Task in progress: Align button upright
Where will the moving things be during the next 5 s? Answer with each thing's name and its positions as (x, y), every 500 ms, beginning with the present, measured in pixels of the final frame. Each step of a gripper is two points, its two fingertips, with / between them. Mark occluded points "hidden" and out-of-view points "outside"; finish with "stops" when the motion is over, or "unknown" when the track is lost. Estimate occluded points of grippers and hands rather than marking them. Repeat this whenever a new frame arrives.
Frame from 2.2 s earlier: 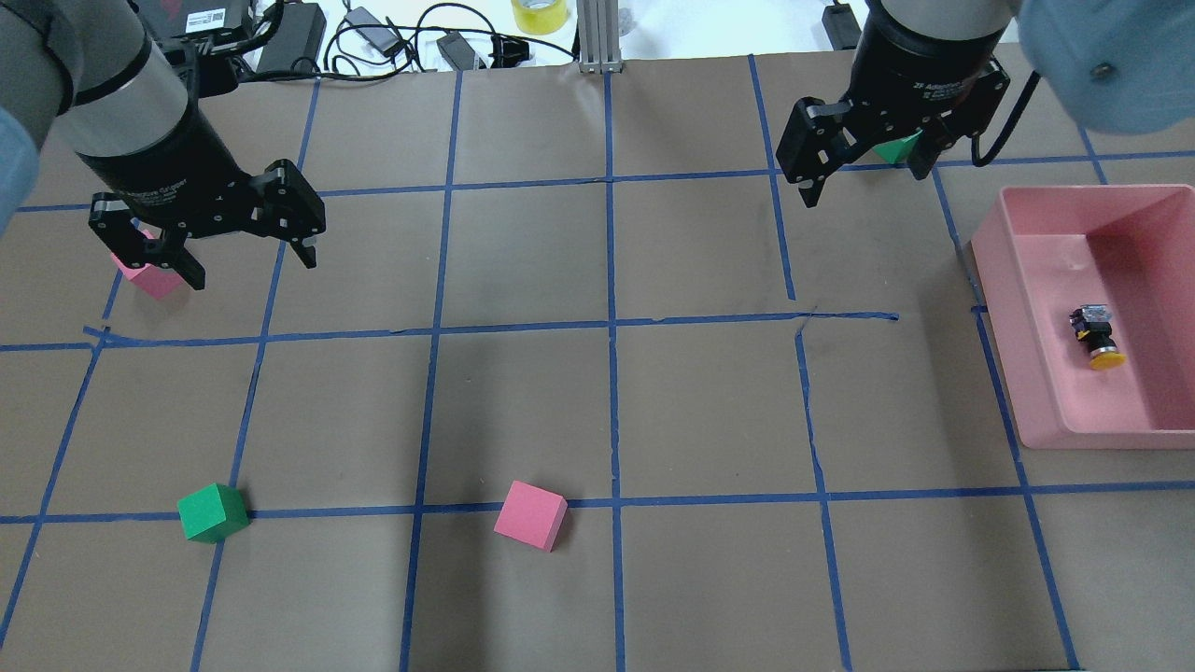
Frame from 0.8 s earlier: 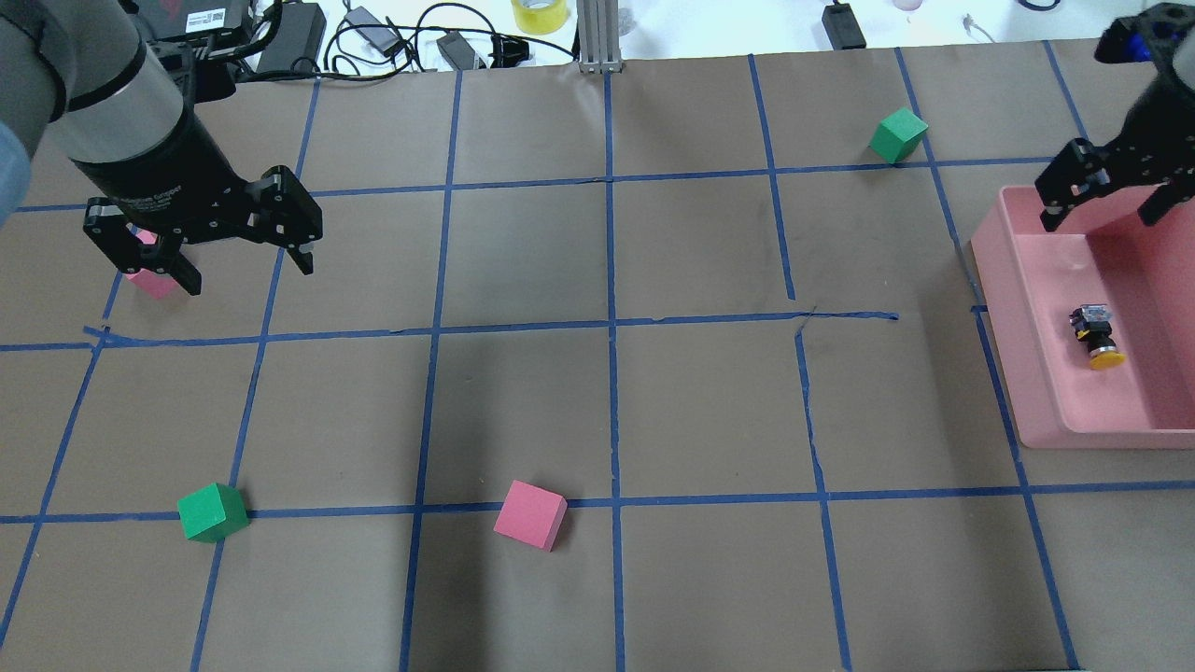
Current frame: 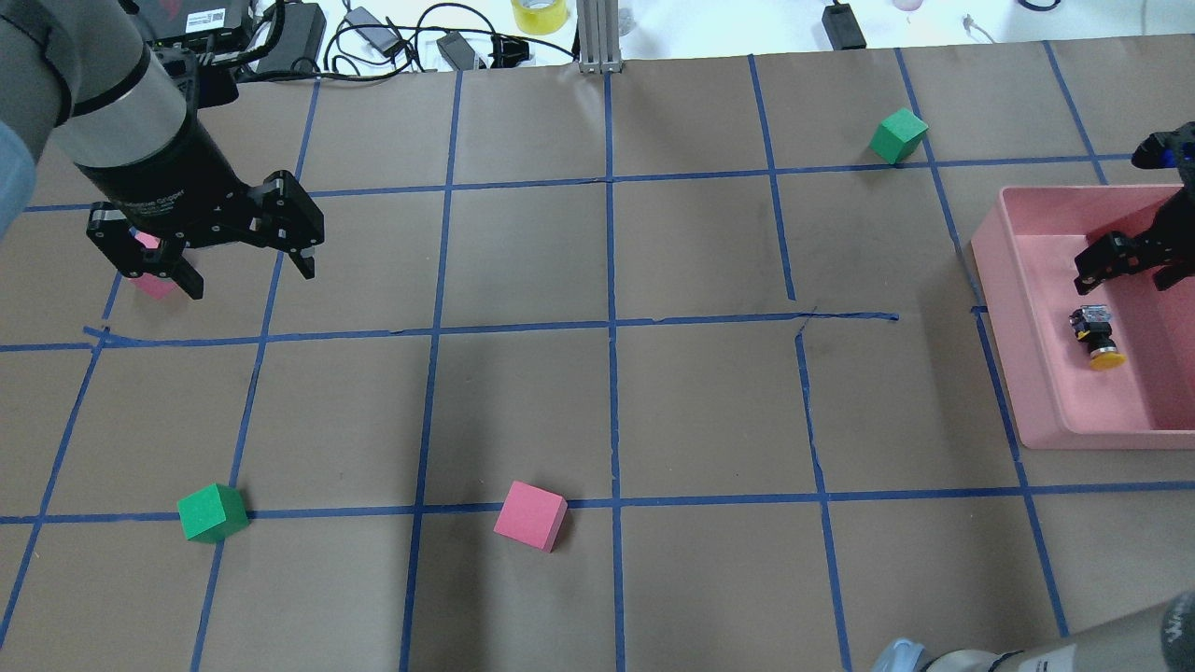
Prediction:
robot's left gripper: (203, 292)/(306, 273) (204, 297)/(307, 278) (203, 298)/(306, 279) (204, 297)/(306, 278) (209, 298)/(310, 278) (207, 296)/(309, 277) (204, 298)/(308, 280) (198, 273)/(300, 262) (209, 265)/(308, 253) stops
robot's right gripper: (1082, 294)/(1155, 291) (1069, 310)/(1141, 309) (1067, 314)/(1137, 313) (1064, 316)/(1135, 314) (1054, 312)/(1123, 311) (1044, 309)/(1110, 309) (1043, 311)/(1107, 312) (1048, 314)/(1098, 314) (1072, 316)/(1075, 316) (1078, 308)/(1079, 308) (1091, 278)/(1093, 278)

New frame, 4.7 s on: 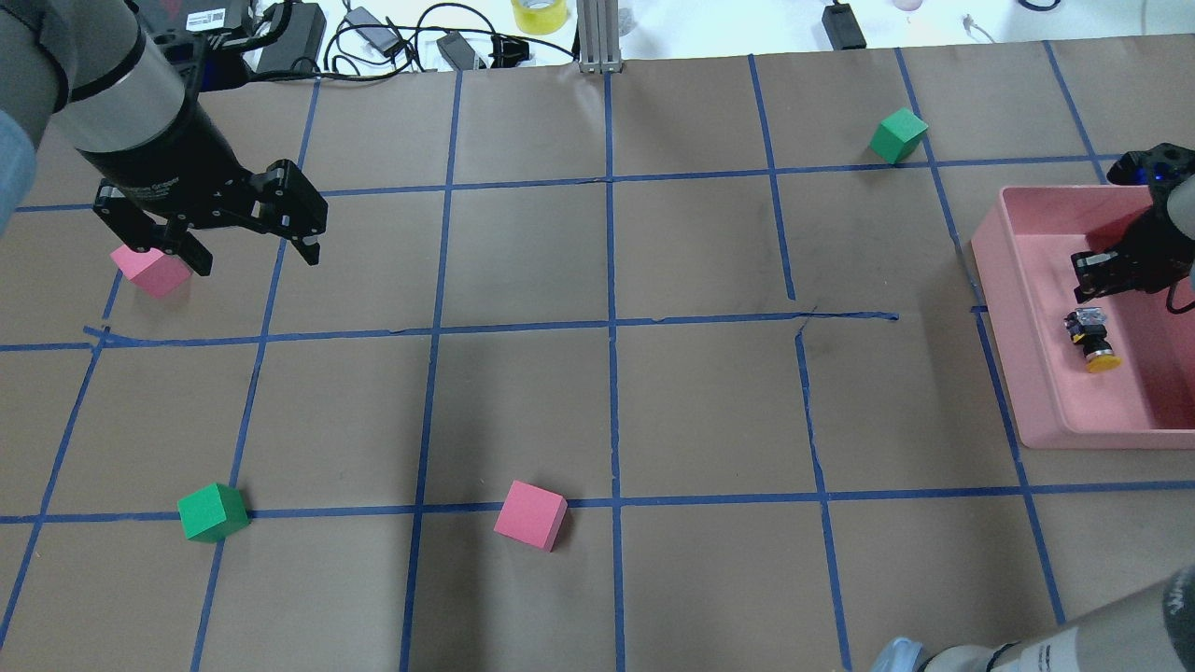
robot's right gripper: (1084, 297)/(1085, 297) (1093, 274)/(1094, 274) (1068, 283)/(1095, 283) (1054, 288)/(1096, 288) (1048, 296)/(1091, 296) (1041, 298)/(1102, 297) (1048, 290)/(1117, 289) (1044, 293)/(1113, 294) stops

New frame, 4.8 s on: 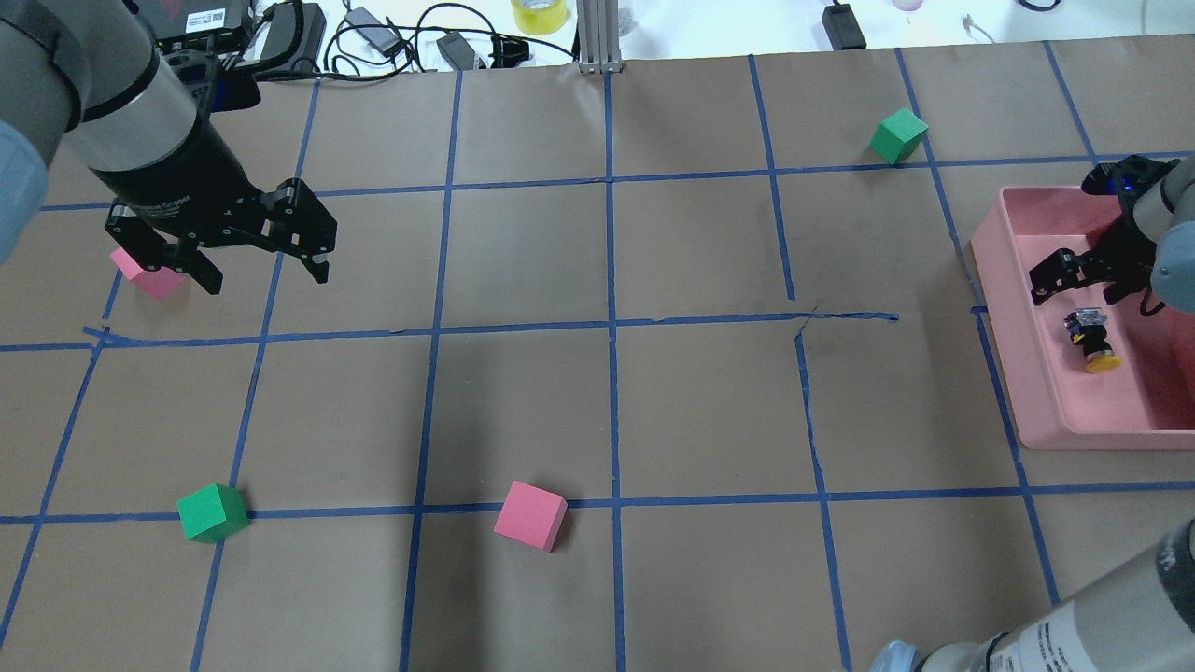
yellow-capped black push button: (1092, 340) (1092, 340) (1092, 340) (1086, 341) (1086, 339) (1104, 314) (1113, 274) (962, 261) (729, 263) (618, 302) (604, 332)
robot's right gripper: (1041, 296)/(1111, 297) (1046, 307)/(1116, 306) (1045, 311)/(1113, 310) (1055, 322)/(1086, 321) (1062, 318)/(1093, 318) (1078, 298)/(1110, 297) (1076, 221)/(1111, 218) (909, 199)/(945, 196) (705, 223)/(736, 222) (594, 282)/(623, 279) (588, 311)/(616, 308)

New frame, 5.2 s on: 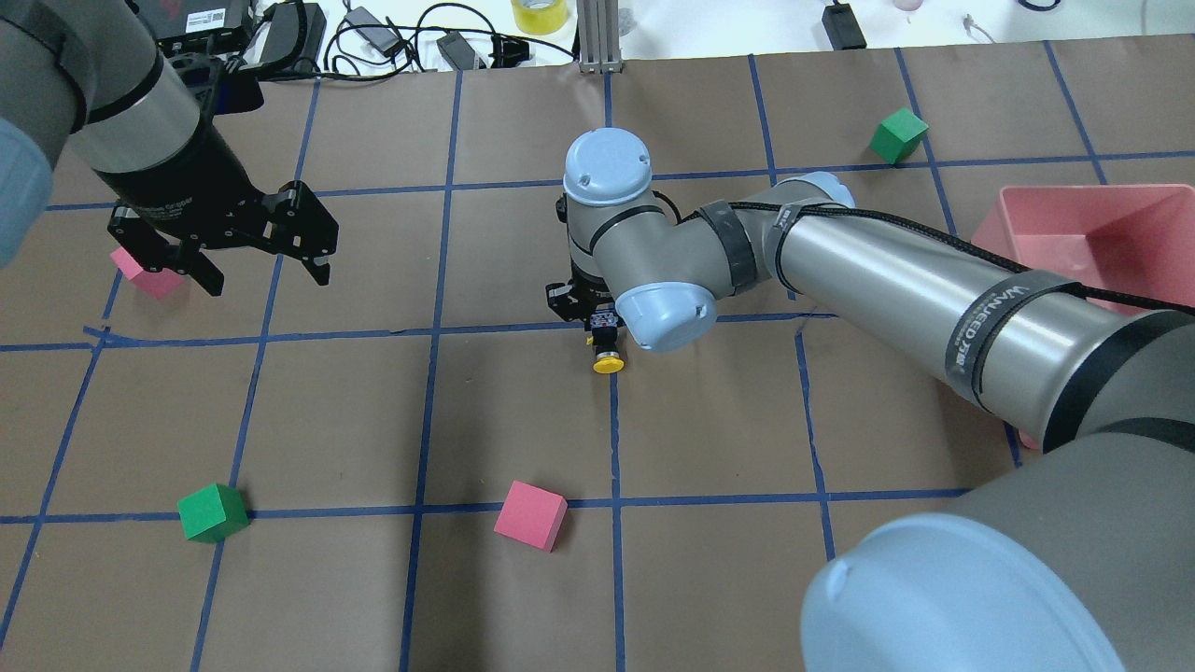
robot's left gripper: (222, 287)/(321, 277) (218, 282)/(317, 271) (207, 271)/(307, 260) (211, 274)/(304, 259) (284, 258)/(368, 241) (386, 261)/(466, 246) (482, 307)/(558, 290) (526, 342)/(599, 329) (564, 361)/(633, 356) (573, 369)/(638, 367) (576, 365)/(638, 364)
robot's right gripper: (590, 320)/(618, 317) (585, 324)/(614, 320) (578, 287)/(638, 280) (720, 219)/(802, 207) (781, 213)/(877, 200) stops

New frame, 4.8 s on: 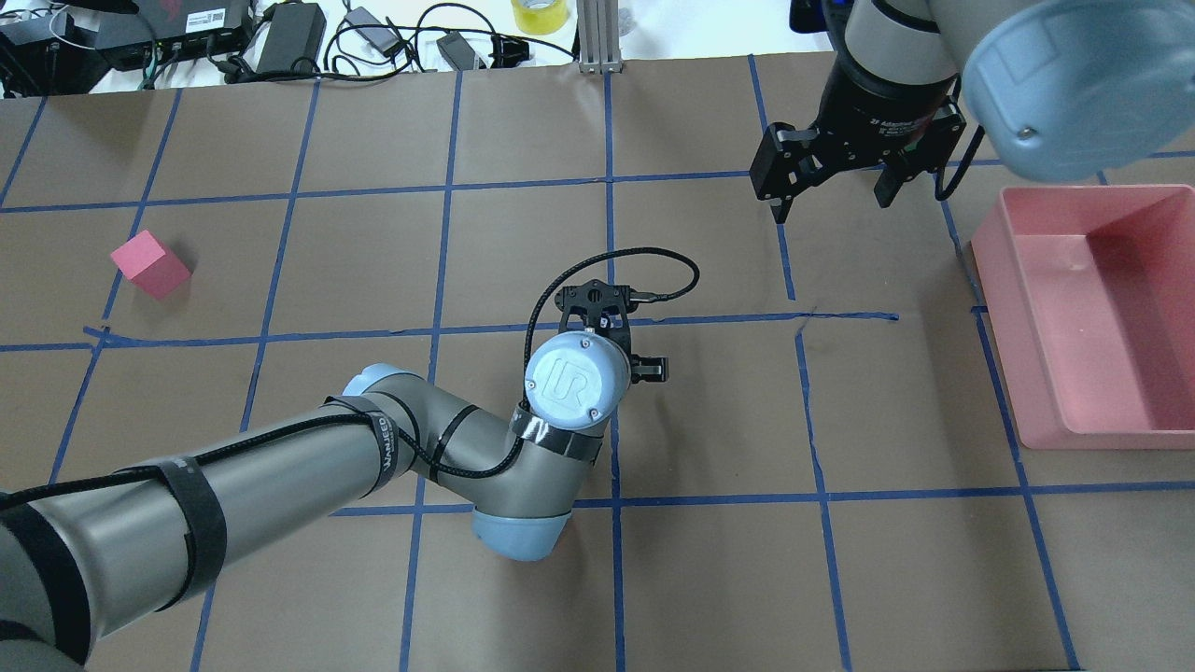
yellow-capped black push button: hidden hidden hidden hidden (606, 325) (610, 328) (614, 332) (625, 337) (633, 345) (631, 357) (628, 360)
robot's left gripper: (575, 367)/(638, 366) (586, 361)/(631, 360) (596, 356)/(623, 356) (598, 331)/(626, 326) (590, 337)/(615, 323) (603, 339)/(620, 316) (605, 345)/(617, 319) (618, 343)/(628, 315) (629, 353)/(638, 325) (626, 364)/(637, 337) (615, 372)/(633, 326)

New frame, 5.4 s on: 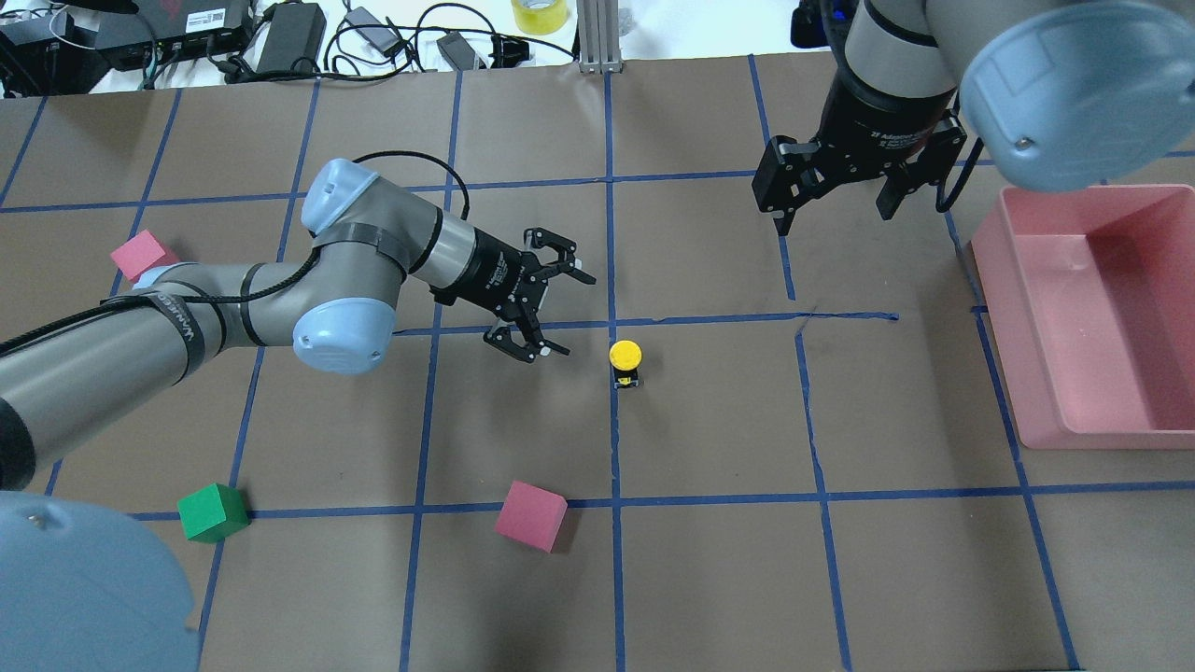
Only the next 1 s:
robot's left gripper: (570, 352)/(593, 288) (460, 285)/(509, 234) (284, 211)/(371, 195)

